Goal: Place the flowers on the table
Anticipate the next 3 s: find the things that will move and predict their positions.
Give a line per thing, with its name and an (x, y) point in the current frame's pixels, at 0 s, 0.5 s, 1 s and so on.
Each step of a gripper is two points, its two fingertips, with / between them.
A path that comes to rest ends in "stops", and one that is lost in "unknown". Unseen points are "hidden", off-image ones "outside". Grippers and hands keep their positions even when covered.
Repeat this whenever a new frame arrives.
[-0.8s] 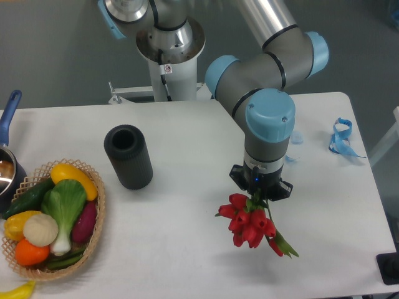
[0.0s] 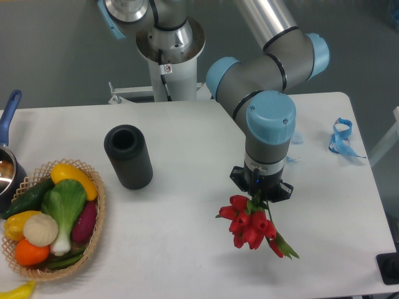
red tulip bouquet: (255, 222) (250, 231) (240, 238) (231, 236) (225, 232) stops
gripper: (261, 202)/(255, 199) (259, 212)/(253, 210) (252, 222)/(240, 216) (255, 223)/(235, 214) (266, 224)/(233, 209) (285, 206)/(250, 192) (306, 195)/(271, 179)

